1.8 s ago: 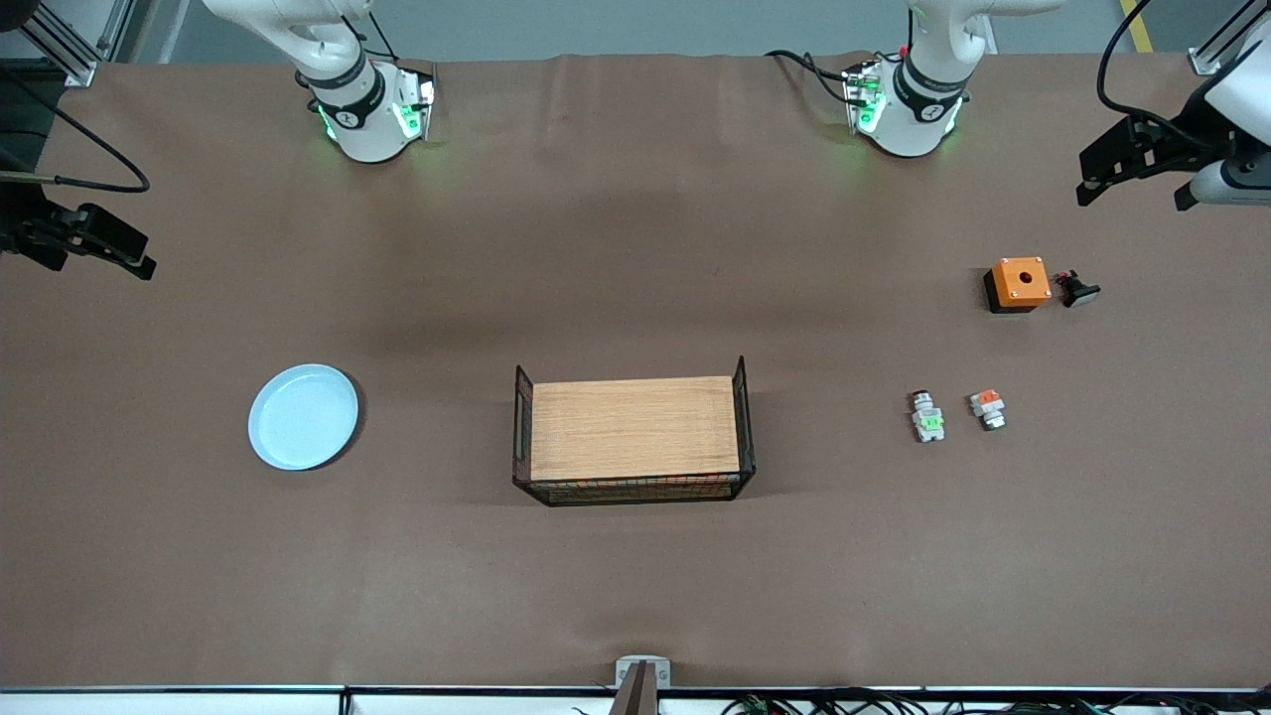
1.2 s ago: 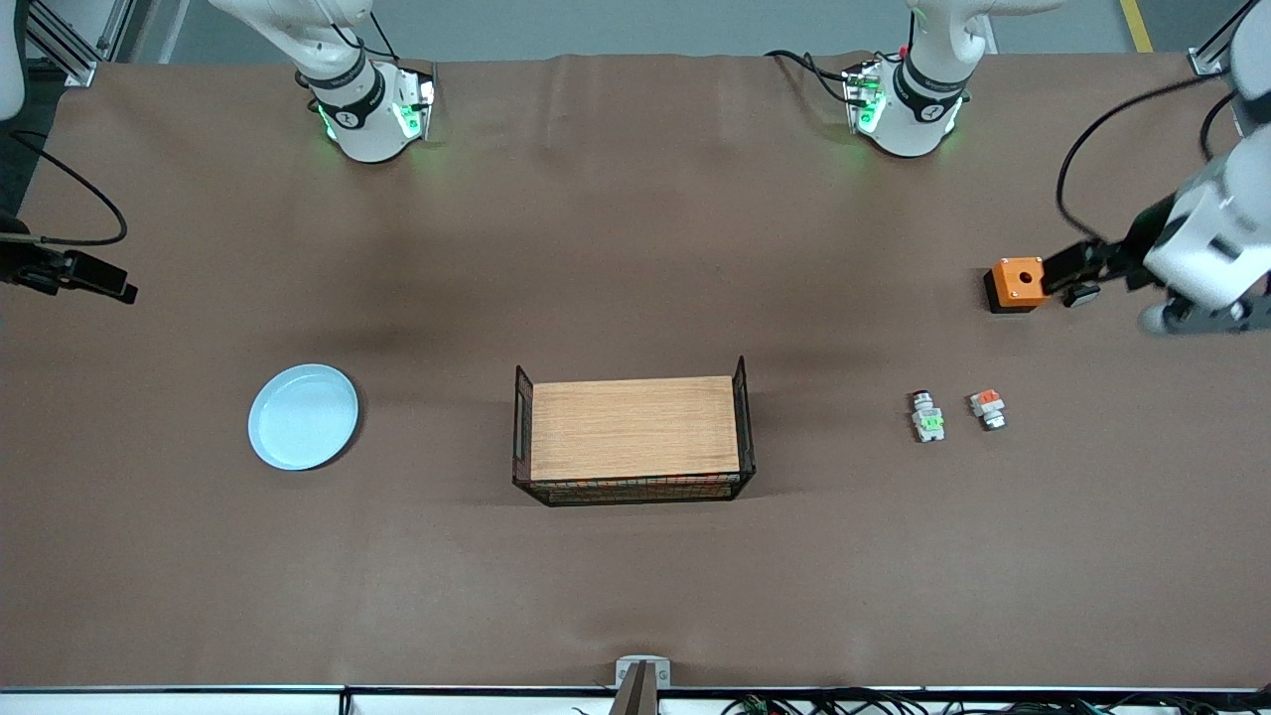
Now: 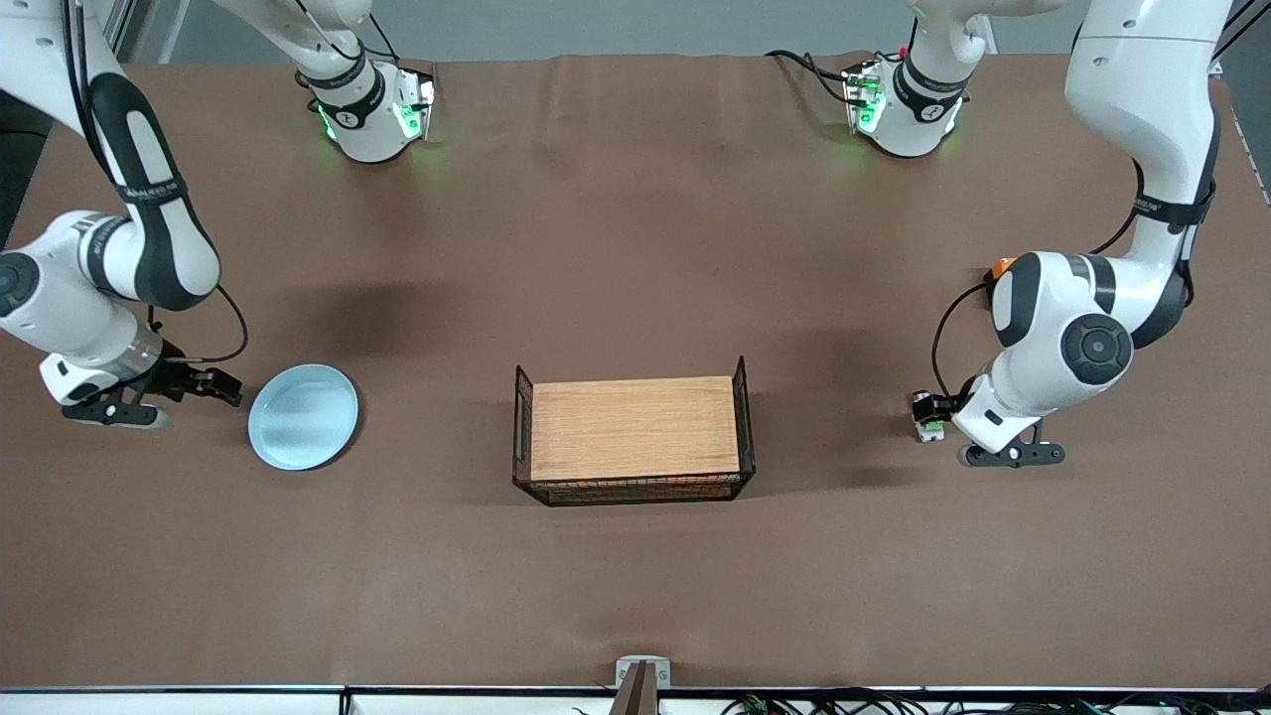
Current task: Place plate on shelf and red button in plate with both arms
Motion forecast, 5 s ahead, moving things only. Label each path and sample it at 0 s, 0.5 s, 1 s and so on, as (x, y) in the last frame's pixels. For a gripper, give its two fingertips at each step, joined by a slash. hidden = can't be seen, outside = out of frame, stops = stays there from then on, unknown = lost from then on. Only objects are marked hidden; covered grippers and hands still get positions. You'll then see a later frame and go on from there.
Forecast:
light blue plate: (304, 417) (304, 417) (304, 417) (304, 417) (306, 409) (304, 398) (290, 348) (285, 262) (345, 218) (449, 209) (538, 238)
red button with green-white body: (927, 417) (927, 417) (927, 417) (927, 417) (931, 417) (933, 417) (943, 413) (955, 391) (951, 359) (937, 350) (933, 351)
robot's left gripper: (924, 420)/(980, 418) (914, 423)/(968, 422) (905, 424)/(957, 422) (905, 422)/(952, 421) (917, 426)/(940, 425) (917, 426)/(940, 426) (922, 424)/(945, 423) (934, 407)/(960, 401) (946, 370)/(970, 354) (934, 371)/(944, 343) (933, 373)/(941, 344)
robot's right gripper: (179, 394)/(232, 398) (219, 400)/(261, 402) (238, 400)/(264, 401) (249, 403)/(264, 403) (254, 407)/(256, 407) (252, 405)/(254, 405) (223, 349)/(225, 349) (206, 246)/(208, 246) (267, 196)/(269, 196) (392, 164)/(394, 165) (510, 172)/(511, 174)

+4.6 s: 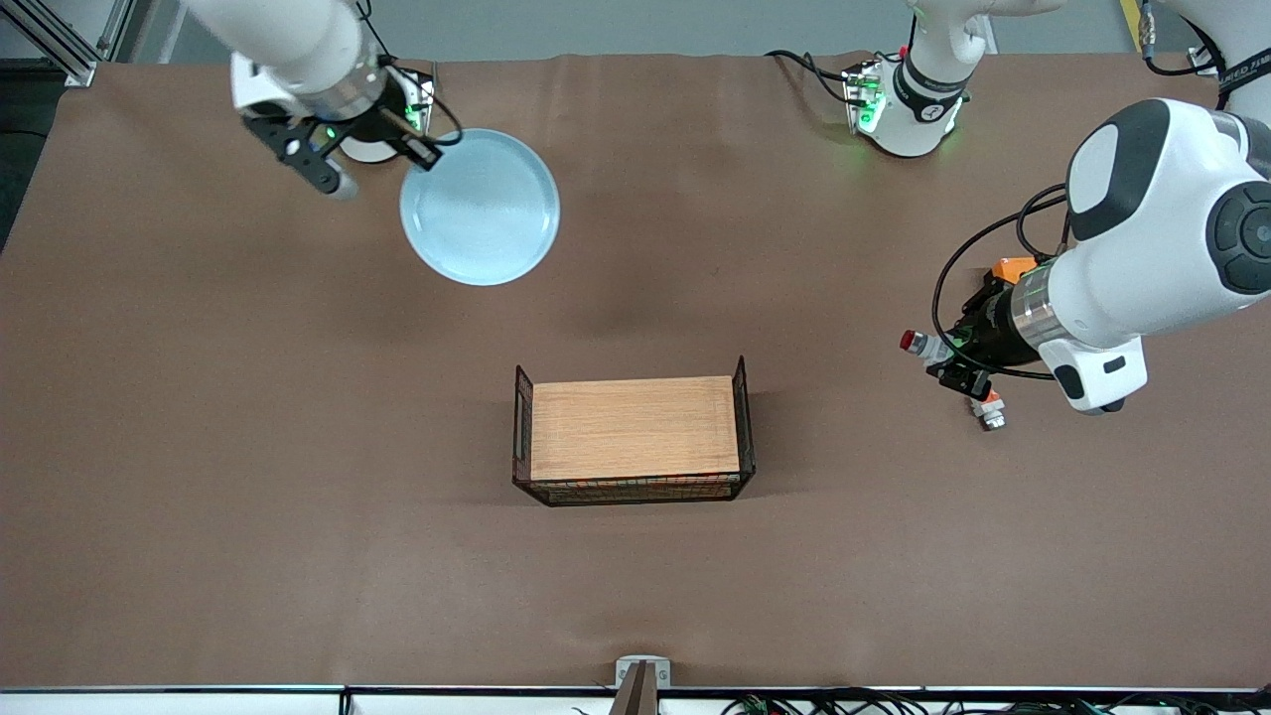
light blue plate: (479, 207) (562, 250) (587, 303) (611, 357) (612, 401) (613, 414) stops
red button with green-white body: (933, 350) (933, 352) (934, 354) (935, 356) (933, 357) (931, 357) (878, 346) (783, 347) (700, 391) (647, 410) (626, 420)
robot's left gripper: (934, 372)/(943, 343) (932, 373)/(941, 345) (934, 376)/(943, 348) (934, 377)/(943, 349) (931, 378)/(940, 350) (930, 378)/(939, 350) (906, 374)/(913, 345) (779, 363)/(781, 333) (693, 413)/(693, 385) (648, 426)/(647, 400) (633, 437)/(631, 412)
robot's right gripper: (425, 158)/(427, 159) (531, 188)/(532, 189) (578, 234)/(578, 236) (616, 293)/(616, 295) (610, 336)/(610, 337) (609, 357)/(609, 359) (612, 340)/(614, 371) (580, 284)/(592, 343) (418, 163)/(453, 227) (194, 158)/(251, 209) (67, 203)/(131, 233)

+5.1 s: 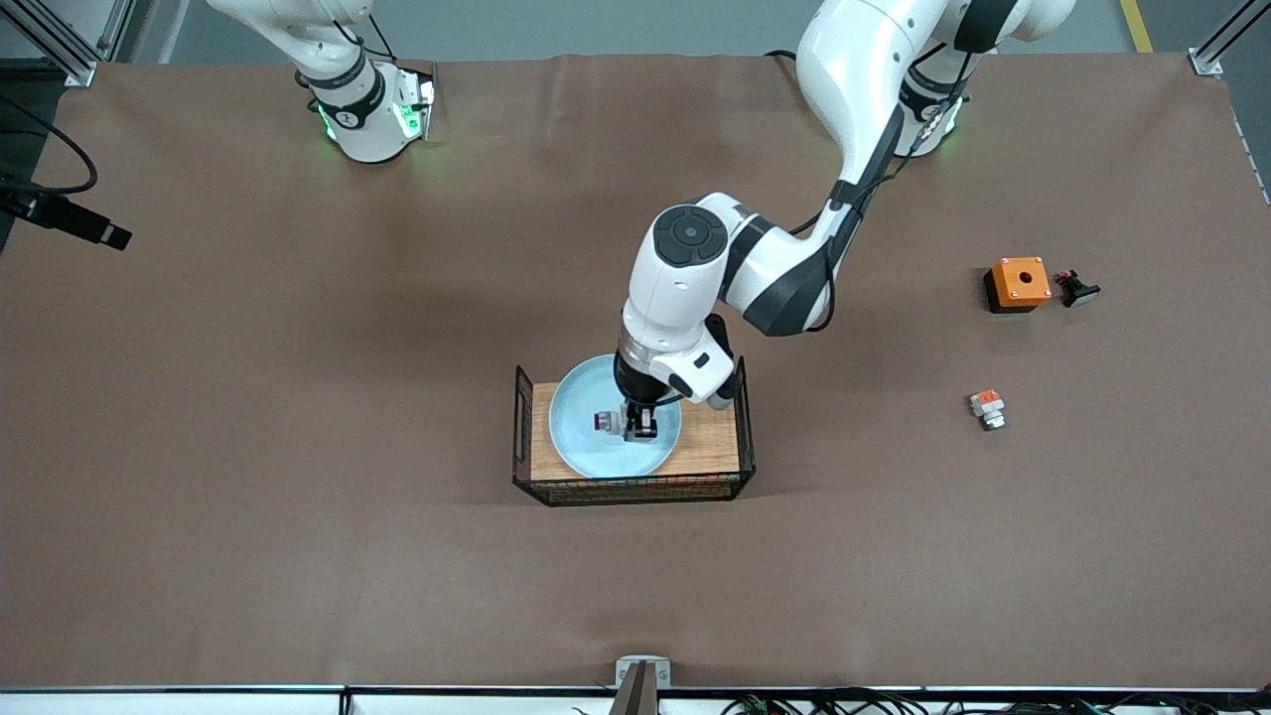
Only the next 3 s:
robot's left gripper: (629, 436)/(627, 412) (620, 432)/(620, 396) (658, 432)/(663, 373) (802, 421)/(824, 356) (1028, 386)/(1084, 347) (1075, 356)/(1148, 339) (1082, 300)/(1164, 298)
robot's right gripper: (62, 210)/(127, 236) (67, 201)/(141, 214) (88, 207)/(168, 218) (82, 208)/(163, 219) (87, 209)/(171, 217) stops

